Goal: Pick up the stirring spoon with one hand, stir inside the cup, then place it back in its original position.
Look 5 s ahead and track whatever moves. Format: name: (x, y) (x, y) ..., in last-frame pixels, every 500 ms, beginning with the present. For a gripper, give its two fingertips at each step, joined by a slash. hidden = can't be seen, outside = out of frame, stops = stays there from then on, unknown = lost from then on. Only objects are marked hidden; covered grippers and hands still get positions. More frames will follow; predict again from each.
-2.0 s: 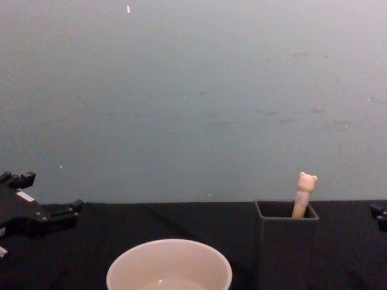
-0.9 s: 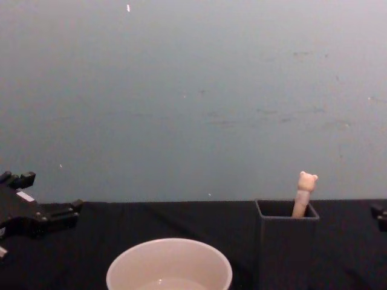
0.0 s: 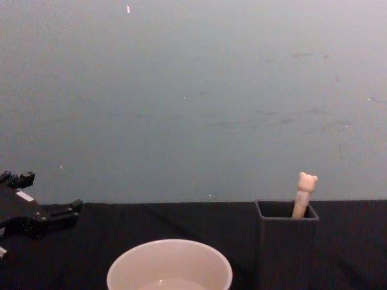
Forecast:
robot's right gripper: outside outside (371, 144)/outside (350, 162)/(382, 151) (323, 172)/(354, 165) (307, 175)/(338, 170) (303, 182)/(333, 175) (301, 189)/(330, 180) (300, 189)/(329, 181) (300, 189)/(329, 180) (291, 188)/(320, 180)

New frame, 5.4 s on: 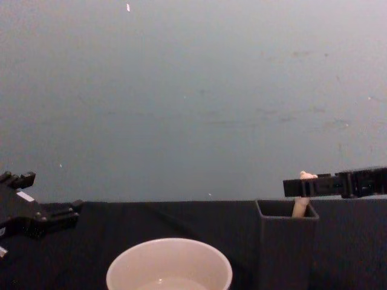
spoon with pink bear handle: (295, 227) (295, 227) (294, 227) (293, 227) (295, 219) (300, 199) (305, 175) (305, 136) (281, 117) (239, 137) (208, 179)
robot's right gripper: (289, 190)/(319, 182) (290, 190)/(317, 182) (296, 187)/(310, 184) (302, 186)/(309, 185) (302, 186)/(309, 184) (309, 163)/(316, 161) (323, 123)/(329, 123) (336, 75)/(343, 77) (310, 57)/(316, 60) (260, 78)/(267, 80) (229, 117)/(236, 116)

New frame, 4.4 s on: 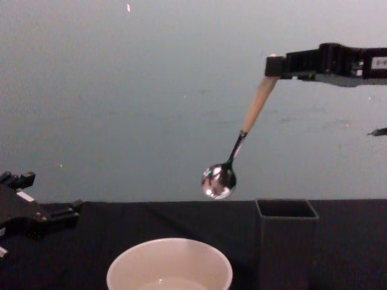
spoon with pink bear handle: (245, 129) (214, 170) (202, 210) (184, 239) (176, 231) (188, 227) (189, 242) (178, 240) (173, 234) (176, 245) (179, 253)
robot's right gripper: (270, 70)/(277, 72) (233, 111)/(240, 111) (215, 150)/(223, 147) (194, 181)/(202, 175) (172, 181)/(181, 175) (195, 166)/(202, 162) (203, 187)/(211, 181) (173, 191)/(181, 185) (185, 170)/(193, 165) (203, 186)/(210, 180) (174, 194)/(182, 188)

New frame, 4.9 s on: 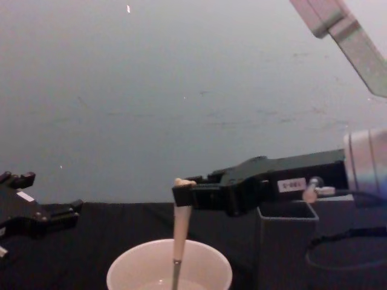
spoon with pink bear handle: (178, 254) (185, 247) (193, 239) (186, 232) (194, 203) (235, 164) (287, 127) (310, 141) (303, 170) (301, 203) (301, 218)
robot's right gripper: (183, 196)/(191, 190) (165, 176)/(174, 171) (193, 174)/(201, 169) (185, 181)/(194, 175) (199, 147)/(207, 145) (245, 107)/(253, 107) (312, 68)/(319, 69) (337, 81)/(344, 82) (323, 111)/(330, 111) (315, 149)/(322, 147) (312, 171)/(319, 169)

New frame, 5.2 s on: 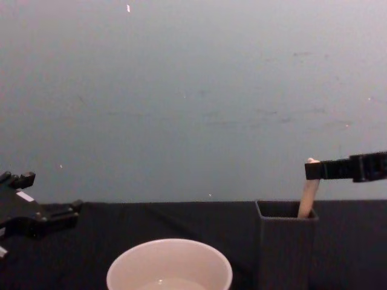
robot's right gripper: (312, 172)/(319, 171) (312, 171)/(319, 170) (302, 173)/(324, 168) (300, 168)/(333, 161) (333, 127)/(380, 119) (353, 204)/outside (355, 212)/outside stops

